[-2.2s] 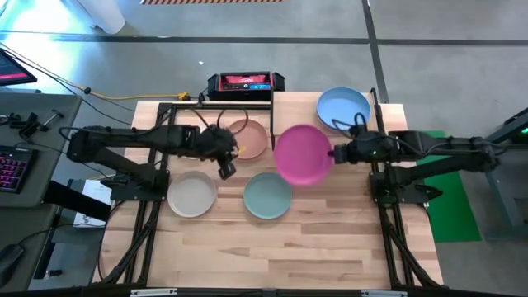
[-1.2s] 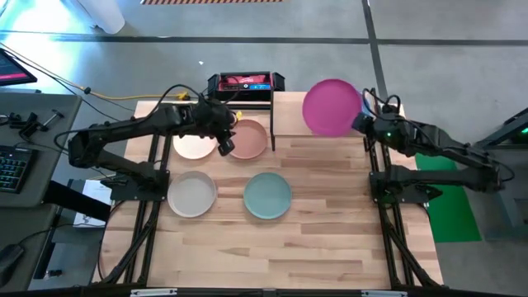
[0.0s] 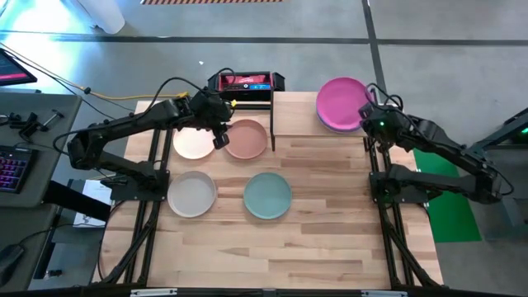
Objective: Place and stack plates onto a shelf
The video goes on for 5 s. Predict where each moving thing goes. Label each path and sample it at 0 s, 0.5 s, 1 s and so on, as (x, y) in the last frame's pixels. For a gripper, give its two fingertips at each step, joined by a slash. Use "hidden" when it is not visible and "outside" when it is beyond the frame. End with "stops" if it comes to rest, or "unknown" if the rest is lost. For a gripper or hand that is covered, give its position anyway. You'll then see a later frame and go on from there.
robot's right gripper: (361, 122)/(361, 122) (361, 122)/(361, 122) (362, 119)/(364, 122) (359, 123)/(360, 126) (335, 113)/(337, 115) (320, 118)/(323, 119) (318, 111)/(320, 112) (293, 107)/(295, 107) (286, 109)/(287, 109) (288, 108)/(289, 108) (290, 111)/(292, 111)

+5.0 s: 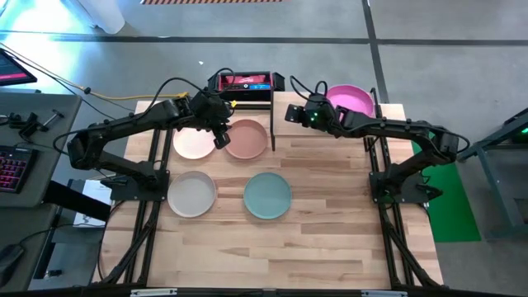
light gray plate: (192, 194) (192, 194) (192, 194) (192, 194) (192, 194) (192, 194) (193, 194) (195, 195) (196, 196) (209, 189) (224, 179)
robot's left gripper: (229, 122)/(231, 126) (228, 123)/(230, 127) (216, 137)/(218, 142) (203, 164)/(204, 168) (200, 171)/(200, 176) (205, 168)/(205, 173) (206, 171)/(205, 176) (205, 171)/(204, 176) (204, 175)/(203, 176) (208, 172)/(208, 172) (218, 161)/(218, 161)
robot's right gripper: (290, 111)/(292, 111) (277, 111)/(278, 111) (268, 126)/(268, 126) (267, 130)/(268, 130) (267, 132)/(268, 132) (268, 133)/(268, 133) (268, 134)/(269, 134) (268, 135)/(269, 134) (268, 135)/(269, 134) (271, 132)/(271, 131) (281, 125)/(281, 124)

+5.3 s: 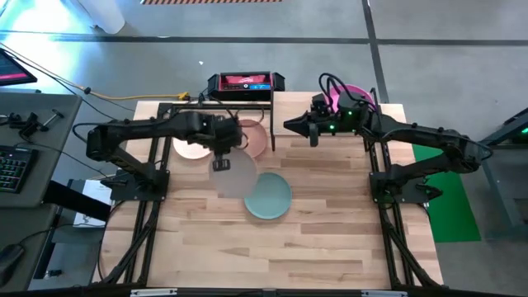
light gray plate: (233, 173) (255, 149) (276, 125) (292, 107) (290, 113) (288, 118) (286, 120) (285, 121) (283, 130) (280, 134) (279, 134)
robot's left gripper: (228, 147)/(228, 147) (250, 102)/(250, 102) (268, 75)/(268, 75) (272, 87)/(272, 87) (270, 92)/(270, 92) (269, 98)/(269, 98) (269, 99)/(269, 99) (268, 101)/(268, 101) (266, 108)/(266, 108) (264, 113)/(264, 113) (260, 114)/(260, 114)
robot's right gripper: (284, 125)/(285, 124) (289, 116)/(289, 115) (299, 106)/(299, 105) (304, 94)/(304, 92) (306, 90)/(307, 88) (305, 91)/(306, 89) (305, 90)/(306, 88) (303, 102)/(304, 99) (303, 109)/(306, 104) (294, 124)/(297, 119) (294, 128)/(297, 125)

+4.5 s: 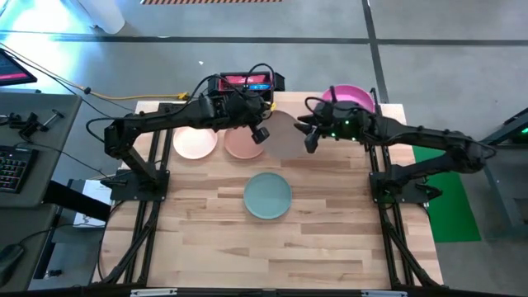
light gray plate: (280, 134) (279, 134) (279, 135) (279, 136) (287, 122) (295, 108) (298, 109) (296, 110) (293, 116) stops
robot's left gripper: (264, 113)/(264, 113) (260, 114)/(260, 114) (260, 114)/(260, 114) (261, 114)/(263, 117) (256, 96)/(260, 101) (253, 95)/(257, 100) (252, 97)/(255, 102) (251, 98)/(255, 103) (251, 98)/(254, 103) (251, 98)/(254, 103) (246, 96)/(249, 102)
robot's right gripper: (294, 124)/(297, 119) (294, 128)/(297, 125) (297, 127)/(298, 127) (299, 126)/(299, 126) (306, 114)/(306, 114) (317, 100)/(317, 100) (321, 104)/(321, 104) (316, 107)/(316, 107) (314, 108)/(315, 108) (308, 104)/(310, 104) (292, 137)/(293, 136)

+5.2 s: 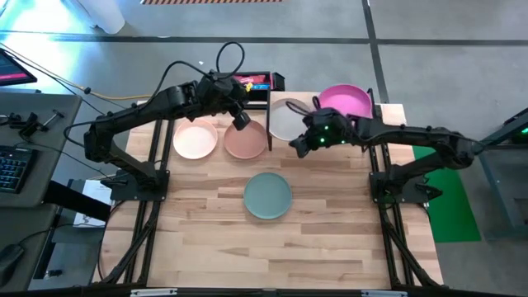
robot's right gripper: (289, 143)/(291, 142) (283, 148)/(286, 147) (287, 141)/(289, 140) (294, 134)/(296, 133) (325, 114)/(328, 114) (352, 117)/(356, 117) (358, 115)/(361, 115) (363, 116)/(366, 116) (342, 110)/(345, 110) (311, 123)/(313, 122) (290, 134)/(292, 134)

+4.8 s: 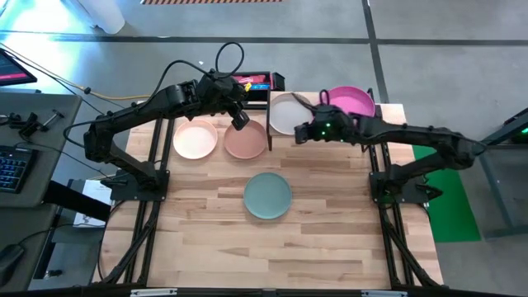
robot's left gripper: (243, 97)/(246, 101) (243, 97)/(246, 102) (243, 97)/(247, 102) (243, 97)/(246, 102) (235, 107)/(238, 112) (224, 137)/(227, 142) (221, 158)/(223, 163) (222, 171)/(224, 176) (222, 178)/(223, 183) stops
robot's right gripper: (295, 128)/(298, 127) (287, 136)/(290, 135) (293, 134)/(296, 133) (297, 133)/(300, 133) (290, 150)/(293, 149) (290, 163)/(292, 161) (287, 180)/(290, 179) (287, 192)/(291, 191) (287, 192)/(293, 190) (287, 193)/(290, 192) (288, 194)/(288, 194)

